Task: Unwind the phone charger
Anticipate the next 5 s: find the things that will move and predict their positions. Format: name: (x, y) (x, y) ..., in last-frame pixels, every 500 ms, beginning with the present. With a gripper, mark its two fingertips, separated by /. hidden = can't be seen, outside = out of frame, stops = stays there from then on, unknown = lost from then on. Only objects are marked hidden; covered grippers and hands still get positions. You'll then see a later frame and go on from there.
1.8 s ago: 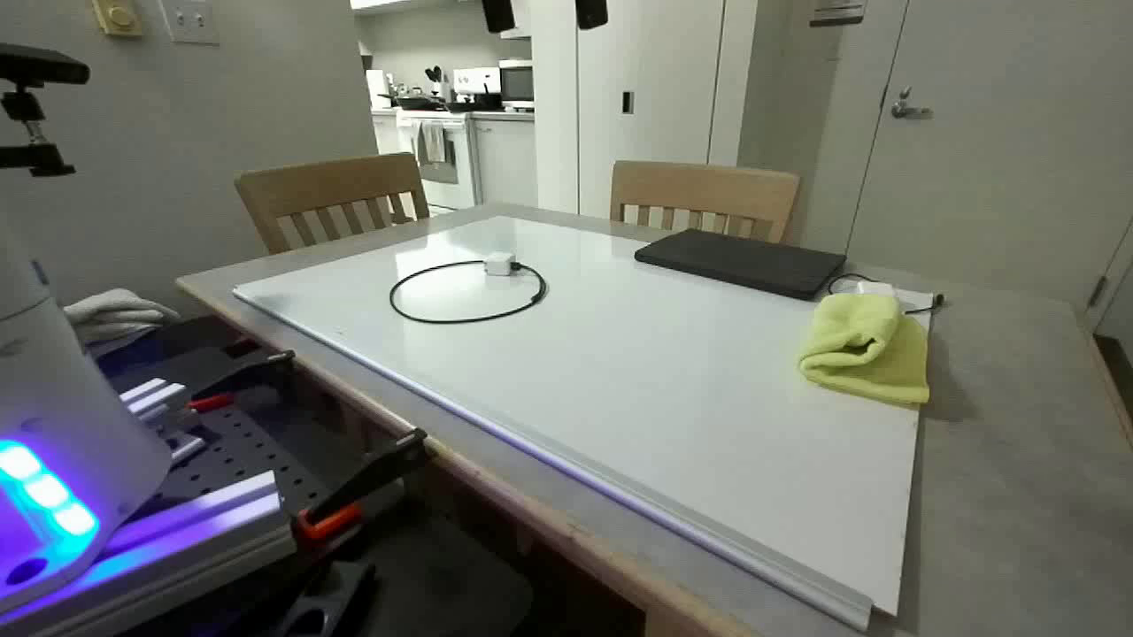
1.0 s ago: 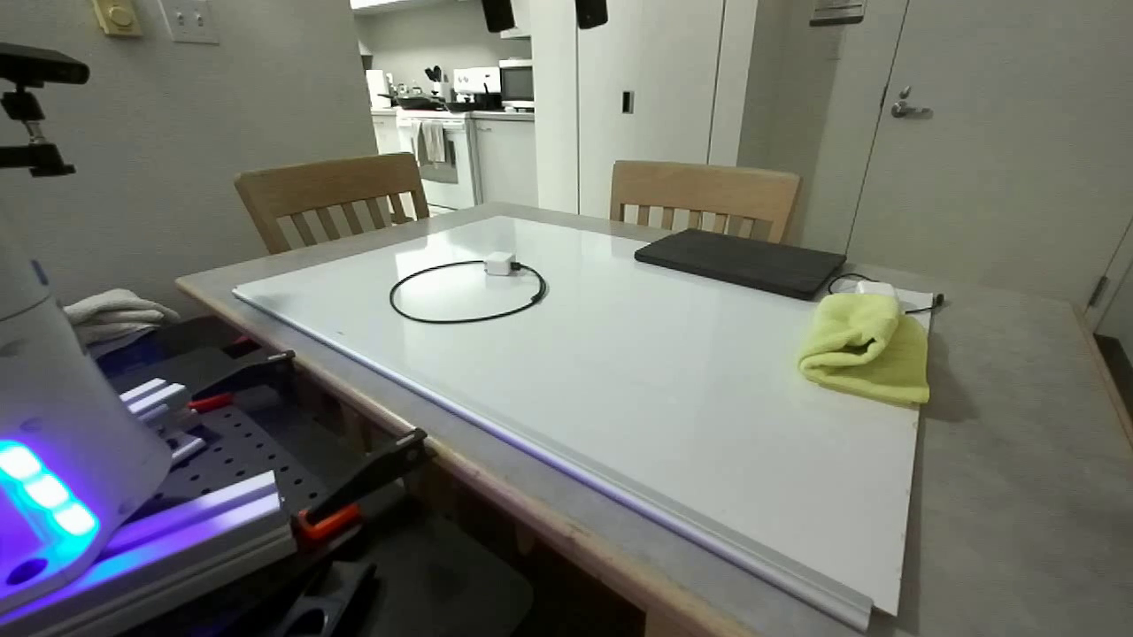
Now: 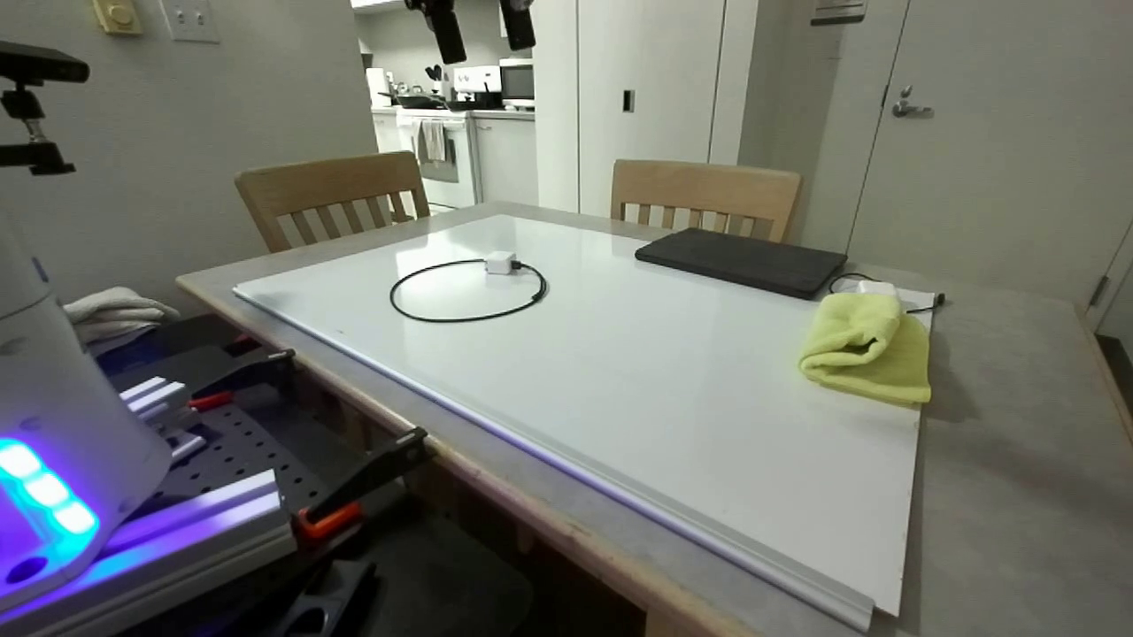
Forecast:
gripper: (524, 46)/(459, 62) (517, 53)/(454, 68) (521, 30)/(457, 48) (496, 79)/(436, 90) (481, 139)/(438, 142) (493, 160)/(456, 158) (483, 178)/(454, 171) (475, 207)/(457, 190) (488, 224)/(481, 206) (474, 238)/(477, 220) (475, 239)/(478, 221)

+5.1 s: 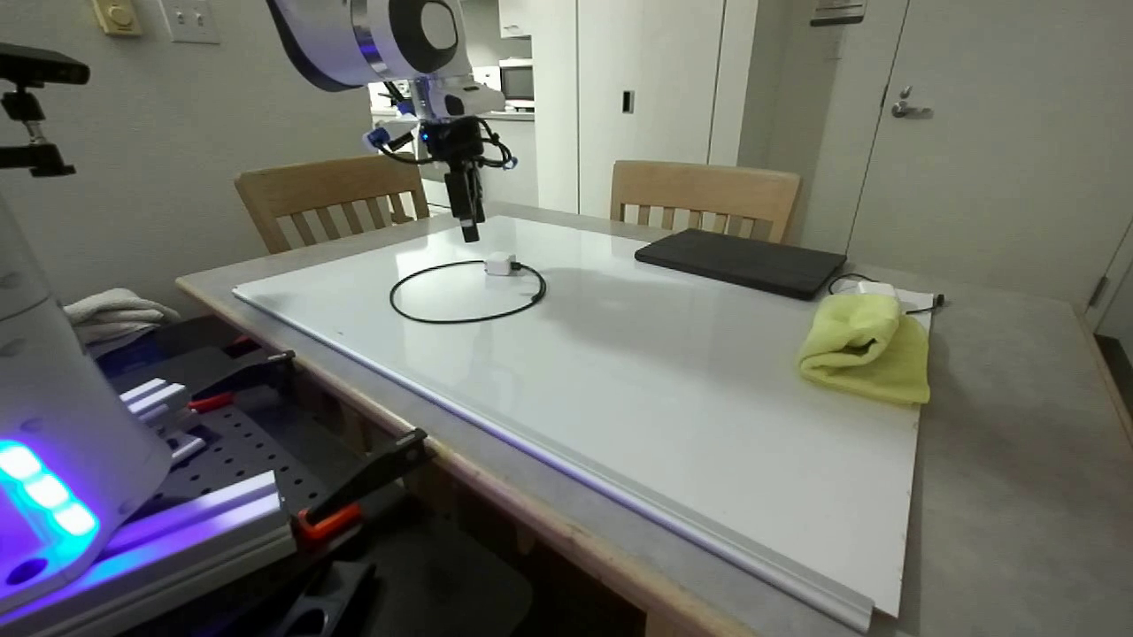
white charger plug: (499, 264) (499, 264) (499, 264) (499, 264) (499, 264) (499, 263) (499, 262) (498, 261) (506, 258) (523, 255) (540, 252)
gripper: (474, 239)/(477, 221) (463, 241)/(471, 222) (458, 253)/(470, 234) (465, 260)/(479, 237) (478, 267)/(492, 243) (486, 272)/(500, 249) (493, 272)/(502, 256) (493, 270)/(500, 256) (491, 268)/(497, 254) (525, 263)/(531, 250) (537, 262)/(545, 249)

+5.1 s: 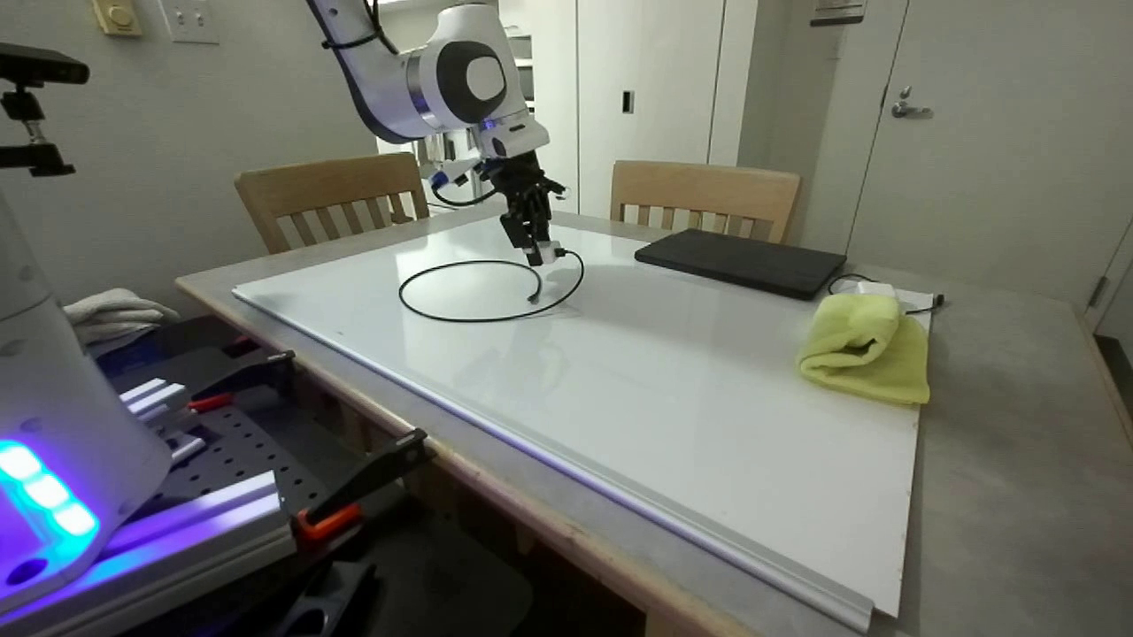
white charger plug: (542, 251) (556, 260) (569, 273) (571, 276) (577, 281) (584, 286) (593, 291) (605, 299) (618, 307) (633, 316) (648, 327)
black charging cable: (490, 288) (493, 293) (496, 298) (495, 299) (494, 301) (493, 302) (493, 304) (495, 306) (497, 309) stops
gripper: (537, 262)/(545, 249) (556, 266)/(568, 253) (561, 284)/(579, 270) (563, 283)/(585, 270) (576, 295)/(604, 285) (573, 295)/(601, 285) (577, 299)/(607, 289) (592, 304)/(625, 295) (604, 310)/(638, 303) (614, 321)/(650, 317) (632, 325)/(670, 325)

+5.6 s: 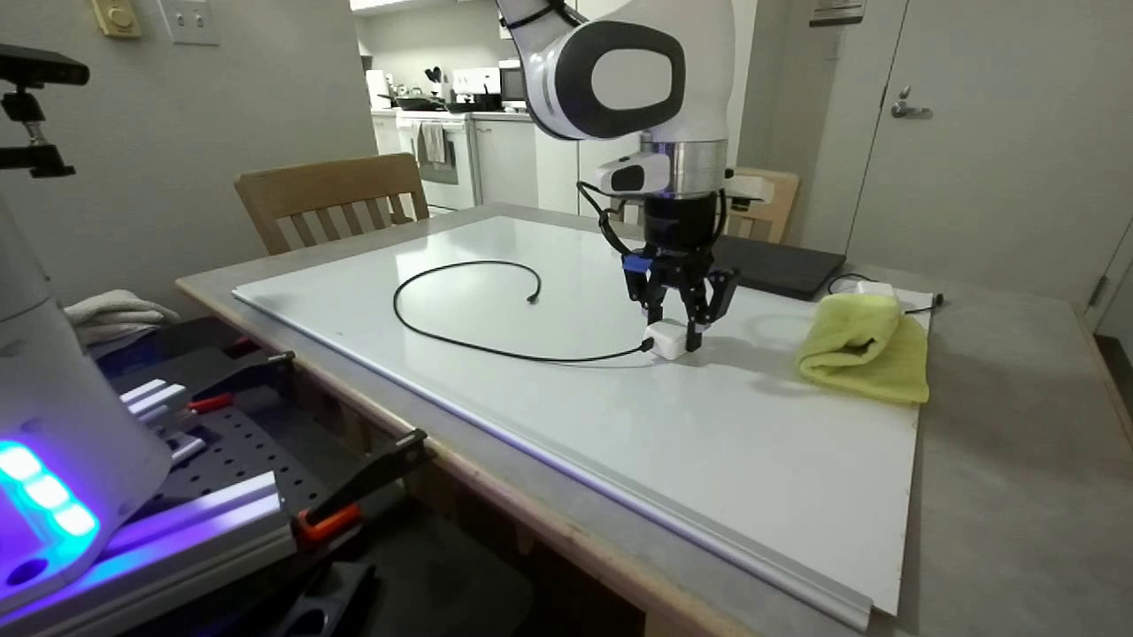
white charger plug: (667, 340) (704, 345) (700, 351) stops
gripper: (658, 336)/(693, 347) (699, 342)/(730, 356) (696, 348)/(725, 361) (690, 350)/(721, 365) (681, 324)/(742, 335) (657, 286)/(727, 273) (592, 275)/(661, 266) (533, 273)/(600, 275) (489, 270)/(550, 274) (497, 275)/(556, 274) (521, 292)/(577, 289)

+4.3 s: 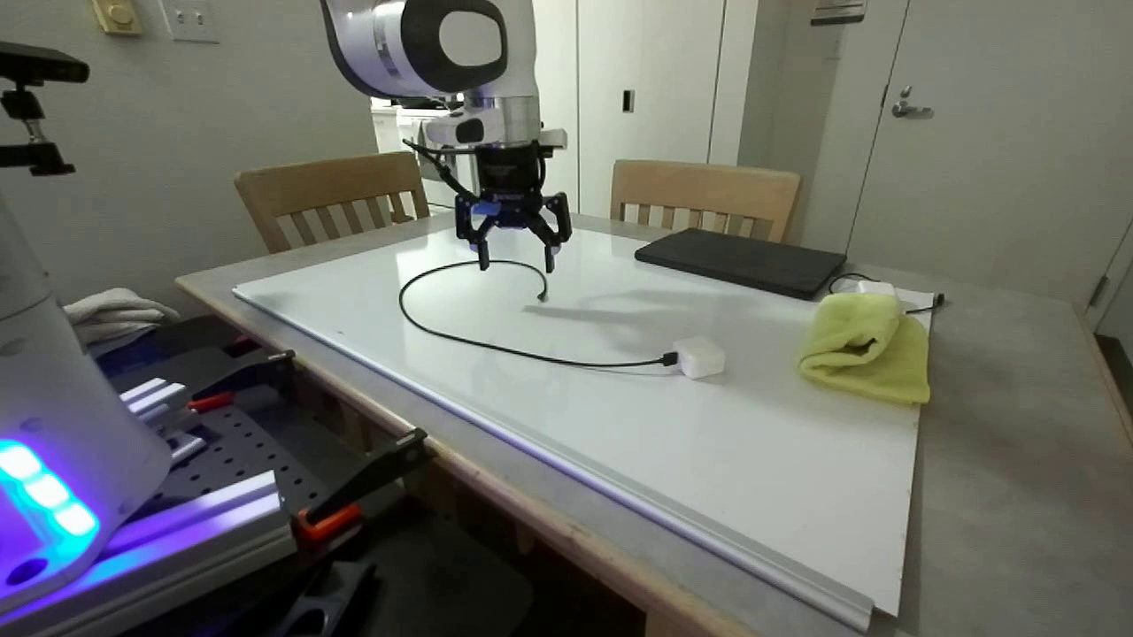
black charging cable: (519, 318) (519, 318) (519, 318) (520, 318) (521, 318) (520, 318) (518, 317) (513, 316) (503, 314) (495, 311) (489, 311)
gripper: (488, 268)/(548, 269) (511, 286)/(568, 284) (526, 289)/(581, 286) (535, 290)/(578, 289) (551, 290)/(564, 290) (556, 290)/(559, 290) (541, 286)/(543, 286) (539, 286)/(541, 286) (515, 270)/(517, 270) (506, 257)/(508, 257) (496, 251)/(497, 251)

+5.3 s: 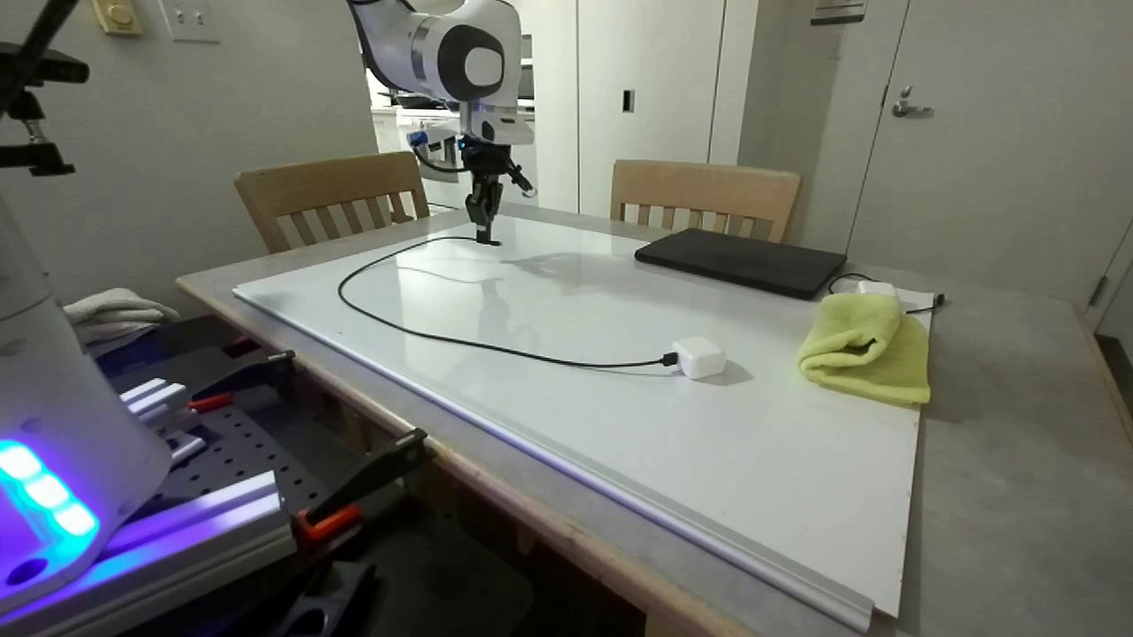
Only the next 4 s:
black charging cable: (483, 308) (476, 308) (471, 310) (457, 313) stops
gripper: (484, 242)/(484, 241) (470, 236)/(470, 235) (460, 234)/(459, 233) (437, 237)/(436, 236) (437, 237)/(436, 236) (417, 229)/(415, 229) (393, 237)/(391, 236) (389, 241)/(386, 239) (406, 236)/(383, 226)

